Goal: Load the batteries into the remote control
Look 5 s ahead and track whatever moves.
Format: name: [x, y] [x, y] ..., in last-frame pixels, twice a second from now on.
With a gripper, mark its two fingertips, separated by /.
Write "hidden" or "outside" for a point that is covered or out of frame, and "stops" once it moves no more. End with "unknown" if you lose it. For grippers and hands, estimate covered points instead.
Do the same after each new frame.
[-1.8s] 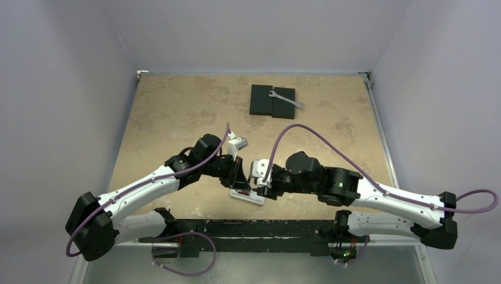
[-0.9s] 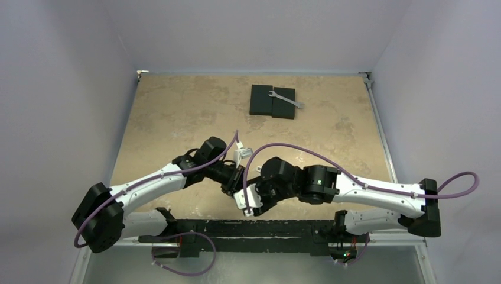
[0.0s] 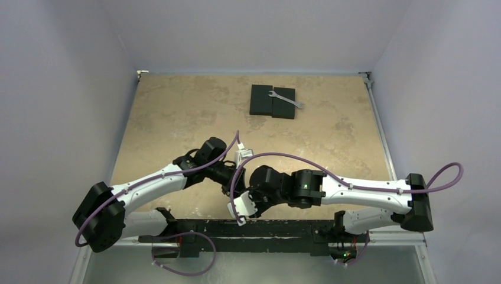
robot's left gripper: [251, 203]/[251, 203] [251, 203]/[251, 203] [251, 204]/[251, 204] [250, 203]/[250, 203] [249, 202]/[249, 202] [249, 202]/[249, 202] [249, 201]/[249, 201] [249, 201]/[249, 201] [247, 200]/[247, 200] [247, 199]/[249, 200] [241, 187]/[245, 189]

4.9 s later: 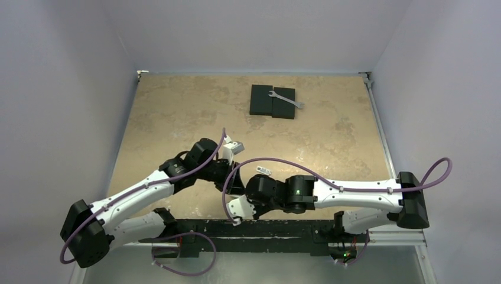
robot's left gripper: [243, 190]/[247, 192] [231, 175]/[236, 177] [229, 175]/[234, 176] [230, 178]/[234, 178] [226, 180]/[231, 180] [222, 180]/[227, 180] [222, 180]/[227, 180] [222, 180]/[226, 180] [221, 180]/[225, 180] [219, 179]/[224, 179] [216, 174]/[222, 174]
robot's right gripper: [257, 198]/[257, 198] [257, 198]/[257, 198] [257, 195]/[257, 195] [256, 191]/[256, 191] [256, 193]/[256, 193] [252, 195]/[252, 195] [248, 194]/[248, 194] [248, 195]/[248, 194] [248, 194]/[248, 193] stops

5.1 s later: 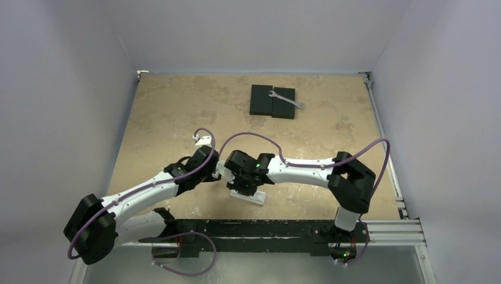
robot's left gripper: [215, 173]/[221, 172] [216, 166]/[222, 165] [221, 168]/[227, 167] [228, 179]/[233, 179] [230, 184]/[236, 184] [231, 185]/[236, 185] [231, 188]/[236, 187] [231, 190]/[236, 190] stops

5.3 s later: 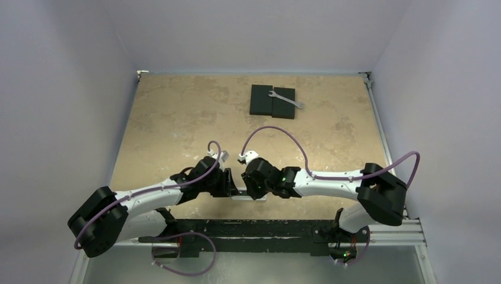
robot's left gripper: [233, 193]/[239, 193] [234, 193]/[240, 193] [235, 193]/[240, 193] [235, 193]/[240, 193] [235, 193]/[240, 193] [234, 193]/[240, 193] [234, 193]/[239, 193] [234, 193]/[239, 193] [233, 193]/[239, 193] [230, 192]/[236, 192] [232, 183]/[238, 183]
robot's right gripper: [248, 193]/[251, 191] [248, 193]/[251, 192] [247, 195]/[248, 194] [244, 195]/[244, 194] [245, 194]/[245, 194] [245, 194]/[245, 194] [242, 194]/[243, 194] [243, 191]/[244, 191] [242, 191]/[245, 189] [243, 178]/[254, 170] [257, 166]/[271, 155]

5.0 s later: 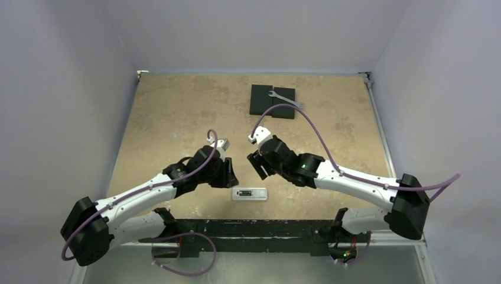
white battery cover: [263, 170] [263, 170] [263, 170] hidden hidden hidden [262, 170] [258, 176] [256, 181] [255, 183] [254, 184]
robot's left gripper: [232, 182]/[238, 182] [230, 172]/[236, 173] [226, 168]/[233, 170] [226, 168]/[233, 170] [226, 168]/[233, 170] [226, 168]/[233, 170] [226, 173]/[233, 174] [225, 180]/[232, 181] [228, 187]/[235, 187] [234, 184]/[240, 185] [238, 184]/[244, 184]
robot's right gripper: [258, 166]/[271, 155] [264, 172]/[277, 159] [265, 176]/[275, 164] [264, 177]/[272, 168] [265, 176]/[269, 171] [266, 175]/[269, 171] [264, 173]/[267, 169] [261, 183]/[263, 179] [259, 186]/[262, 181] [258, 188]/[261, 184] [257, 190]/[261, 186]

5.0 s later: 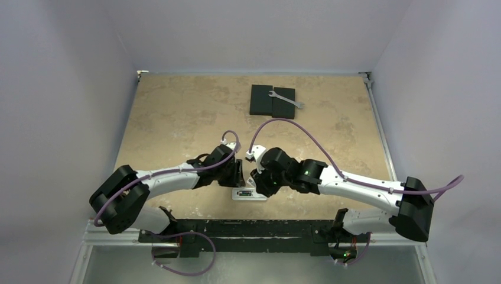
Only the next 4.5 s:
white remote control: [250, 194] [250, 195] [250, 200] [250, 203] [255, 206] [262, 205] [267, 203] stops
small dark battery: [244, 193] [245, 195] [246, 202] [250, 207] [256, 209] [263, 208] [268, 207] stops
white battery cover: [254, 184] [252, 186] [251, 187] [251, 187] [255, 185] [260, 185] [265, 186] [267, 186] [272, 184] [276, 185]
robot's left gripper: [238, 184]/[245, 184] [241, 188]/[247, 189] [240, 195]/[246, 195] [242, 205]/[248, 206] [250, 211]/[256, 212] [258, 209]/[263, 210] [262, 204]/[267, 205] [257, 196]/[263, 197] [255, 182]/[261, 184] [274, 183]/[279, 185]
robot's right gripper: [257, 190]/[261, 186] [256, 192]/[259, 188] [255, 193]/[259, 189] [255, 193]/[259, 189] [259, 190]/[263, 186] [262, 189]/[266, 186] [267, 190]/[272, 187] [269, 190]/[274, 187] [274, 190]/[279, 187] [276, 189]/[282, 187]

